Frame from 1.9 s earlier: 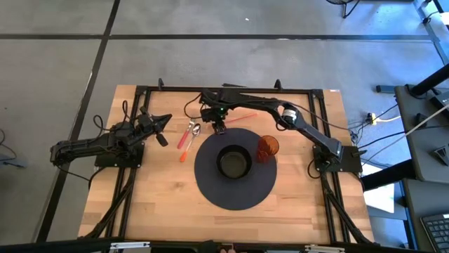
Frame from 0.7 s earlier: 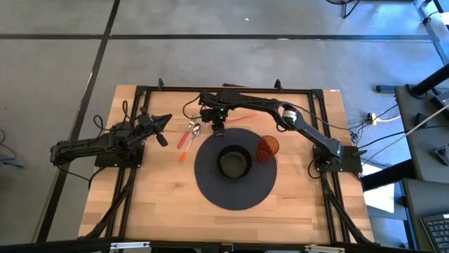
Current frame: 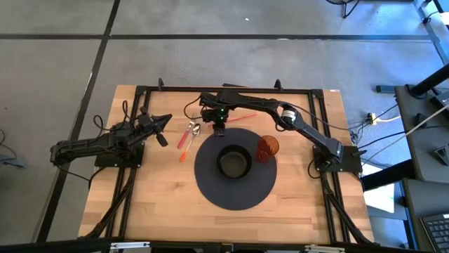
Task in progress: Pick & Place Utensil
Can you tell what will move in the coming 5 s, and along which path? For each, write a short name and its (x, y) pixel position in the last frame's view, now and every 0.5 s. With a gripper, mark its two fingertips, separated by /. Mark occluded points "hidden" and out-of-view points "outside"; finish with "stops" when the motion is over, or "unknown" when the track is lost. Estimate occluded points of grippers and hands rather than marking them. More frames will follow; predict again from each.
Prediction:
pink straw: (232, 120) (233, 119) (234, 118) (234, 117) (234, 117) (226, 110) (236, 109) (258, 132) (266, 138) stops
robot's right gripper: (216, 129)/(216, 125) (212, 125)/(212, 120) (219, 118)/(220, 113) (223, 117)/(223, 113) (222, 115)/(222, 115) (211, 103)/(211, 103) (228, 102)/(228, 102) (253, 124)/(253, 124) (268, 131)/(268, 131) (266, 128)/(266, 128) (264, 130)/(264, 130)

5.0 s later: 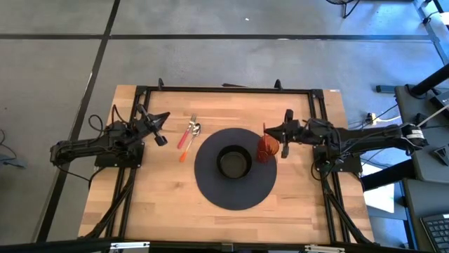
robot's left gripper: (169, 113)/(170, 113) (169, 112)/(169, 113) (169, 112)/(169, 113) (169, 112)/(169, 113) (169, 112)/(169, 113) (169, 112)/(169, 113) (168, 112)/(168, 113) (168, 108)/(168, 108) (183, 113)/(183, 113) (191, 113)/(191, 114) (195, 130)/(195, 130)
robot's right gripper: (264, 130)/(264, 130) (264, 132)/(264, 131) (264, 139)/(264, 133) (289, 136)/(288, 131) (296, 138)/(296, 137) (289, 137)/(289, 137) stops

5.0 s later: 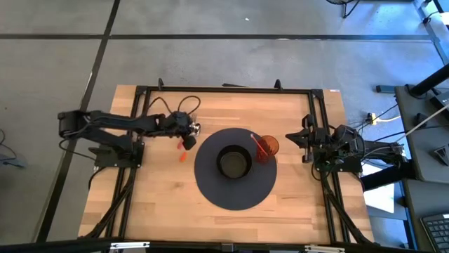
orange-handled spoon: (191, 142) (191, 142) (191, 142) (191, 142) (191, 142) (190, 143) (189, 142) (188, 143) hidden hidden (225, 143)
robot's left gripper: (195, 130)/(195, 130) (195, 140)/(195, 140) (195, 141)/(197, 145) (197, 137)/(199, 141) (191, 136)/(194, 141) (192, 140)/(193, 143) (193, 142)/(193, 142) (194, 142)/(194, 142) (196, 141)/(196, 141) (216, 135)/(216, 135) (228, 142)/(228, 142)

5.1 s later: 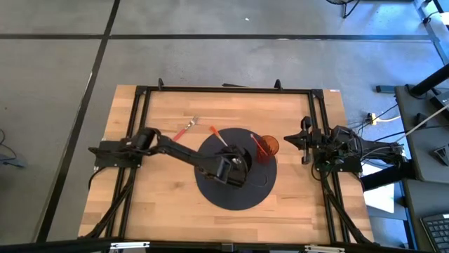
orange-handled spoon: (225, 143) (229, 145) (230, 150) (231, 155) (231, 159) stops
robot's left gripper: (229, 146)/(229, 146) (231, 148)/(231, 148) (233, 150)/(232, 150) (236, 147)/(233, 147) (225, 139)/(223, 140) (211, 130)/(211, 131) (195, 115)/(195, 115) (184, 112)/(184, 112) (183, 114)/(184, 114) (186, 117)/(188, 119) (187, 123)/(192, 130)

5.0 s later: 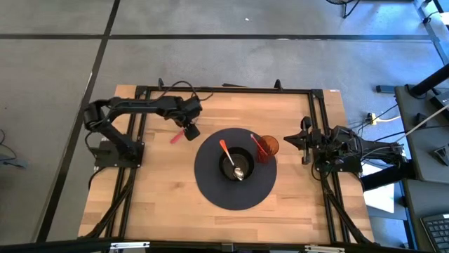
pink-handled fork: (184, 130) (184, 130) (184, 130) (185, 130) (187, 129) hidden hidden hidden (224, 146) (224, 131) (221, 132)
robot's left gripper: (188, 122)/(192, 129) (185, 124)/(190, 131) (185, 127)/(188, 134) (187, 131)/(188, 132) (191, 128)/(191, 129) (194, 131)/(194, 131) (204, 129)/(204, 129) (213, 148)/(213, 148) (225, 147)/(225, 147) (225, 131)/(225, 131) (223, 134)/(222, 134)

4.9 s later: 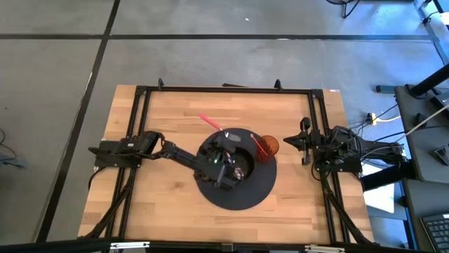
pink-handled fork: (220, 129) (224, 144) (225, 148) (227, 152) (227, 154) (227, 155) (228, 160) stops
robot's left gripper: (223, 130)/(223, 130) (226, 145)/(226, 145) (229, 150)/(229, 150) (229, 154)/(229, 154) (230, 156)/(230, 156) (230, 156)/(229, 157) (233, 152)/(231, 152) (198, 132)/(198, 132) (181, 139)/(181, 139) (171, 144)/(171, 144) (176, 141)/(176, 141)

